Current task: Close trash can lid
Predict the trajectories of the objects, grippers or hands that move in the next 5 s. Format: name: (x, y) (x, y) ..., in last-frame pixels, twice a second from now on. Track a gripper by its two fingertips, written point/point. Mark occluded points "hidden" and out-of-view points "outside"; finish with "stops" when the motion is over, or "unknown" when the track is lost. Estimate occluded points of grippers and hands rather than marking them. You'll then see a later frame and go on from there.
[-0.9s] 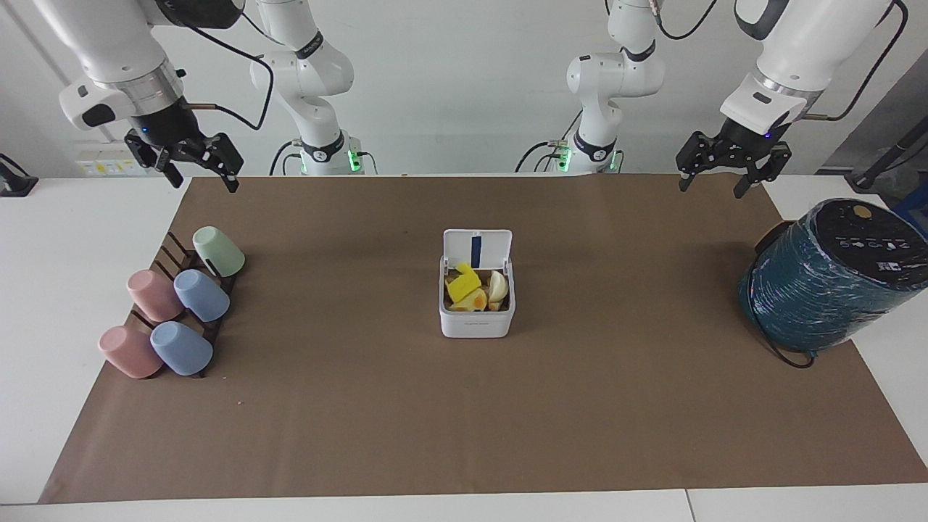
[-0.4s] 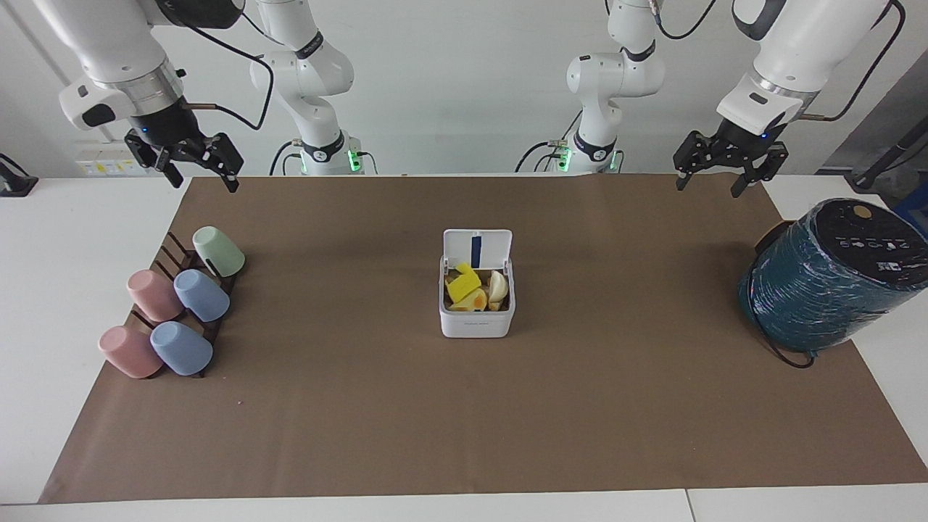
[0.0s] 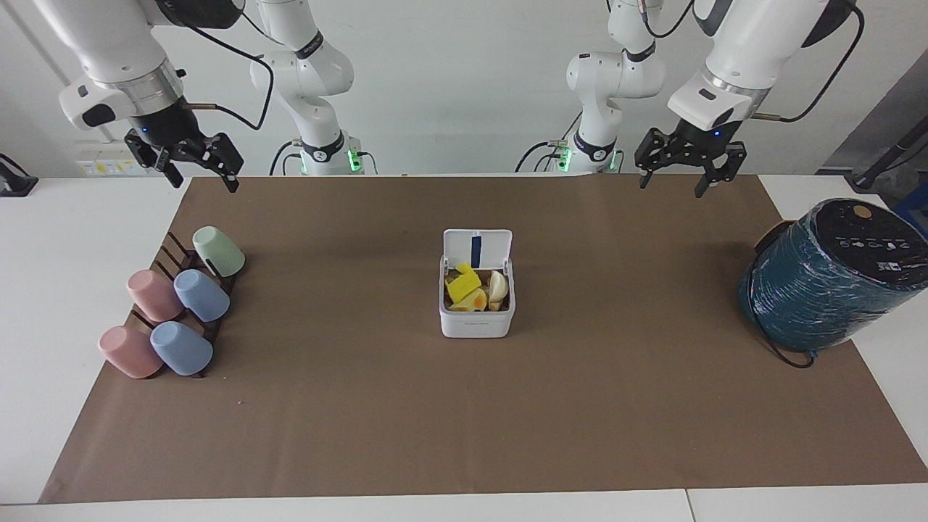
white trash can lid: (477, 249) (477, 249) (477, 249) (477, 251) (477, 263) (476, 275) (476, 283) stops
robot's left gripper: (647, 185)/(698, 193) (563, 189)/(612, 199) (494, 199)/(529, 209) (484, 231)/(485, 231) (478, 265)/(479, 265) (470, 300)/(470, 300) (469, 306)/(470, 306) (503, 277)/(504, 277) (556, 262)/(574, 263) (621, 240)/(670, 242) (689, 198)/(743, 202)

